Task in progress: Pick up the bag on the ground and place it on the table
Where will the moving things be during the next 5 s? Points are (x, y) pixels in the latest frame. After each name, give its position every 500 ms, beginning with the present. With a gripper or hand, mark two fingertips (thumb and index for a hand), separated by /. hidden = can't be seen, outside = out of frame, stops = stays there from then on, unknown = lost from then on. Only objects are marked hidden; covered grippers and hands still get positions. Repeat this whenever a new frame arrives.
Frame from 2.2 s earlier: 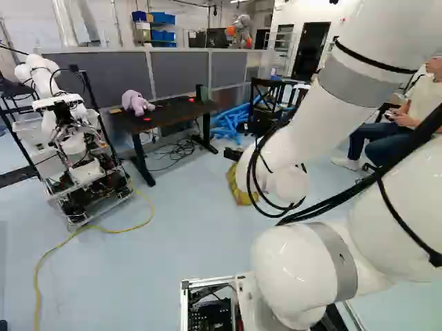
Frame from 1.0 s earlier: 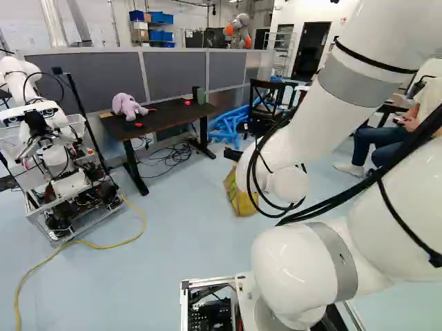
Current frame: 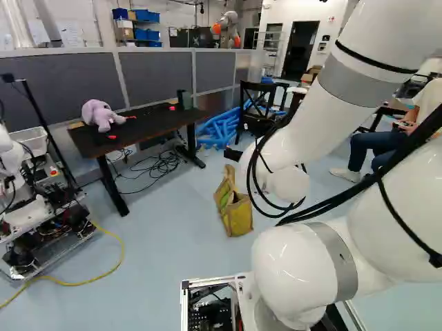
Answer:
yellow lemon-print tote bag: (233, 204) (228, 216) (223, 228) (221, 233) stops
hand on the left: (400, 122)/(394, 124) (394, 123)/(388, 126) (389, 124)/(382, 127) stops
hand on the right: (406, 123)/(399, 128) (403, 125)/(395, 129) (400, 126)/(392, 131) stops
robot's right gripper: (229, 148)/(259, 147) (229, 148)/(259, 147) (229, 148)/(259, 147) (229, 148)/(259, 147) (228, 146)/(257, 145) (227, 145)/(254, 145) (224, 150)/(250, 149) (221, 156)/(246, 155) (218, 163)/(241, 162) (216, 170)/(238, 169) (213, 176)/(235, 176)

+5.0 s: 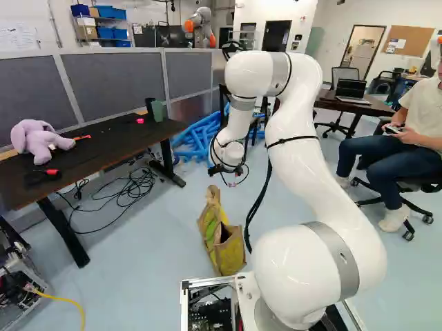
robot's right gripper: (213, 176)/(235, 176) (210, 185)/(231, 185) (210, 193)/(232, 194) (210, 200)/(231, 195) (211, 206)/(229, 197) (211, 211)/(229, 202) (210, 216)/(228, 207) (209, 221)/(226, 212) (208, 225)/(225, 216) (210, 227)/(223, 220) (216, 224)/(217, 224)

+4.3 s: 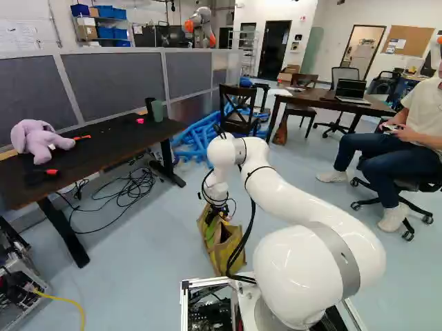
yellow lemon-print tote bag: (222, 234) (220, 234) (219, 235) (216, 235) (214, 236) (213, 238) (217, 240) (221, 238) (224, 235) (225, 232) (226, 228)
robot's right gripper: (208, 227)/(225, 218) (214, 225)/(219, 223) (216, 222)/(216, 222) (212, 221)/(213, 221) (209, 223)/(210, 223) (209, 228)/(210, 227) (213, 231)/(213, 231) (218, 228)/(218, 228) (220, 224)/(221, 224) (221, 220)/(221, 220) (221, 217)/(222, 216)

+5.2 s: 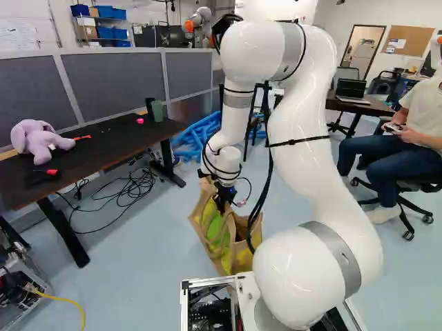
yellow lemon-print tote bag: (227, 227) (231, 221) (236, 215) (238, 208) (235, 201) (230, 195) (226, 194) (231, 189) (236, 181) (238, 172) (239, 164)
robot's right gripper: (222, 216)/(222, 216) (227, 212)/(228, 211) (232, 202)/(233, 202) (234, 192)/(235, 192) (230, 187)/(231, 187) (224, 181)/(225, 181) (219, 179)/(220, 179) (224, 174)/(225, 174) (229, 165)/(230, 164) (230, 159)/(231, 159) (231, 151)/(232, 151)

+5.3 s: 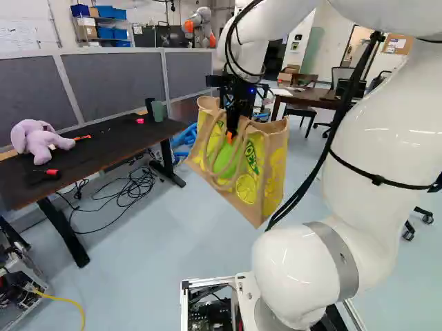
yellow lemon-print tote bag: (239, 159) (240, 149) (239, 140) (238, 135) stops
robot's right gripper: (231, 144)/(231, 144) (231, 135)/(231, 135) (229, 126)/(230, 126) (229, 122)/(230, 122) stops

